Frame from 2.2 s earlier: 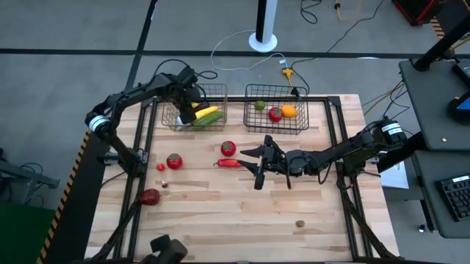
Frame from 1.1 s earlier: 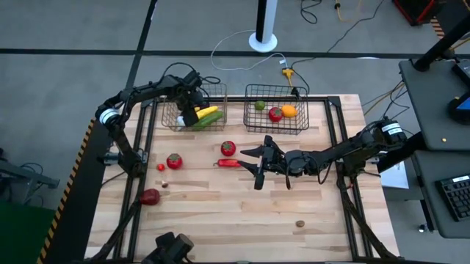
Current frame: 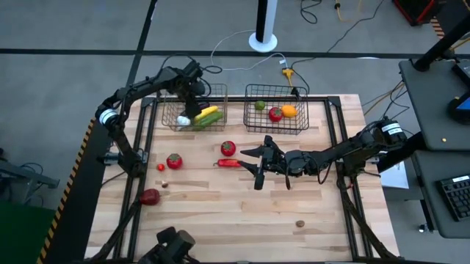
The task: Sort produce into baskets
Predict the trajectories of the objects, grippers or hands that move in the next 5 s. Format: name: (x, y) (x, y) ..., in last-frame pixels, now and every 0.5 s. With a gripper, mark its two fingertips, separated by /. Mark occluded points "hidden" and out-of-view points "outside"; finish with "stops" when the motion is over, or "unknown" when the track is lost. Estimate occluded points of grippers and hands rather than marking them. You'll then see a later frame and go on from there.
robot's left gripper: (192, 103)/(194, 107) (203, 109)/(205, 114) (203, 131)/(204, 137) (199, 146)/(201, 151) (174, 156)/(178, 160) (173, 156)/(177, 160) (172, 156)/(177, 160) (166, 156)/(176, 166) (168, 157)/(178, 168) (172, 158)/(182, 169) (176, 158)/(183, 169)
robot's right gripper: (238, 161)/(240, 152) (238, 161)/(241, 153) (239, 162)/(241, 153) (240, 162)/(243, 153) (247, 162)/(251, 154) stops

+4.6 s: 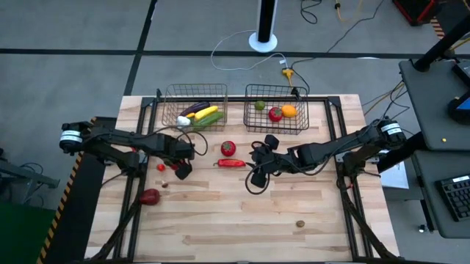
red tomato: (177, 163) (179, 163) (218, 151) (238, 131) (258, 111) (258, 110) (257, 112) (256, 113) stops
robot's left gripper: (173, 158)/(182, 169) (179, 158)/(185, 170) (219, 142)/(219, 158) (245, 112)/(247, 127) (256, 103)/(258, 117) (256, 103)/(259, 117) (254, 105)/(257, 119) (254, 106)/(256, 119) (254, 105)/(256, 119) (254, 106)/(257, 120) (256, 109)/(258, 123)
robot's right gripper: (246, 163)/(249, 154) (246, 163)/(249, 154) (260, 160)/(263, 151) (269, 152)/(272, 143) stops

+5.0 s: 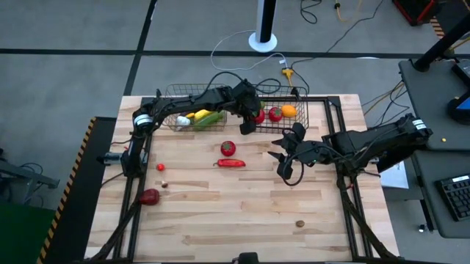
small brown nut: (300, 224) (300, 224) (300, 224) (300, 224) (300, 224) (300, 224) (300, 224) hidden hidden hidden (264, 183)
robot's left gripper: (256, 109)/(258, 123) (256, 109)/(258, 123) (255, 107)/(258, 122) (257, 107)/(259, 123) (243, 117)/(244, 136) (222, 141)/(221, 160) (214, 143)/(214, 162) (219, 144)/(220, 163) (225, 146)/(227, 165) (227, 147)/(229, 166) (229, 149)/(230, 169)
robot's right gripper: (269, 152)/(272, 143) (269, 152)/(272, 143) (269, 152)/(272, 143) (269, 152)/(272, 143) (270, 158)/(274, 150) (264, 180)/(266, 172) (290, 219)/(290, 210) (302, 230)/(303, 221) (301, 229)/(302, 221) (300, 227)/(301, 221) (278, 204)/(279, 197)

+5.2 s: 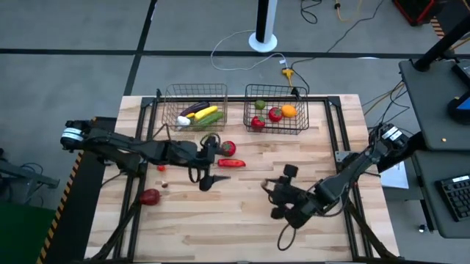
small brown nut: (264, 183) (250, 166) (250, 166) (250, 166) (249, 166) (249, 164) (245, 157) hidden hidden hidden hidden
robot's left gripper: (232, 157)/(231, 177) (237, 161)/(236, 181) (247, 154)/(248, 173) (254, 155)/(256, 174) (253, 156)/(255, 168) (254, 161)/(254, 165) (249, 157)/(249, 159) (206, 115)/(208, 117) (189, 110)/(190, 112) stops
robot's right gripper: (265, 189)/(267, 182) (250, 169)/(252, 164) (249, 169)/(251, 163) (250, 169)/(251, 163) (249, 169)/(251, 163) (249, 167)/(251, 161) (247, 168)/(251, 158) (243, 162)/(248, 152) (242, 152)/(247, 141) stops

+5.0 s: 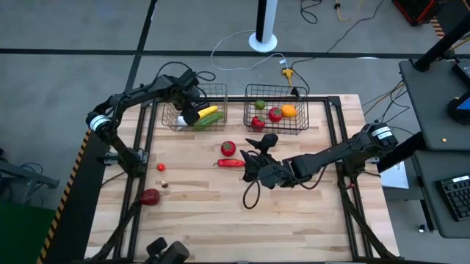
robot's left gripper: (188, 110)/(190, 113) (188, 109)/(191, 112) (188, 108)/(192, 113) (188, 107)/(192, 113) (192, 106)/(196, 112) (191, 105)/(197, 113) (202, 104)/(207, 111) (193, 96)/(200, 104) (192, 98)/(199, 105) (203, 115)/(209, 125) (201, 141)/(205, 153)
robot's right gripper: (241, 150)/(246, 139) (241, 150)/(246, 139) (241, 150)/(246, 139) (241, 150)/(246, 139) (241, 150)/(246, 139) (241, 150)/(246, 139) (241, 150)/(246, 139) (242, 150)/(247, 140) (242, 150)/(247, 140) (241, 155)/(246, 144) (235, 164)/(238, 152)

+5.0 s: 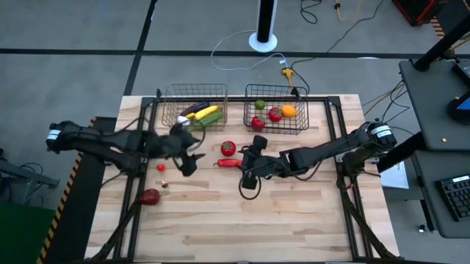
red chili pepper: (231, 163) (231, 163) (231, 163) (231, 163) (231, 163) (230, 163) (230, 166) (230, 174) (231, 177) (230, 181) (228, 180)
robot's left gripper: (201, 141)/(205, 153) (197, 152)/(201, 165) (191, 163)/(195, 175) (192, 156)/(197, 168) (193, 153)/(199, 166) (197, 153)/(202, 165) (197, 153)/(202, 165) (203, 154)/(208, 166) (213, 162)/(215, 175) (213, 162)/(214, 177) (223, 170)/(221, 186)
robot's right gripper: (235, 164)/(238, 152) (241, 168)/(243, 157) (241, 171)/(243, 160) (237, 170)/(240, 157) (237, 169)/(240, 158) (237, 167)/(239, 161) (238, 167)/(239, 164) (238, 176)/(239, 173) (240, 181)/(240, 177) (235, 183)/(235, 179) (234, 183)/(233, 179)

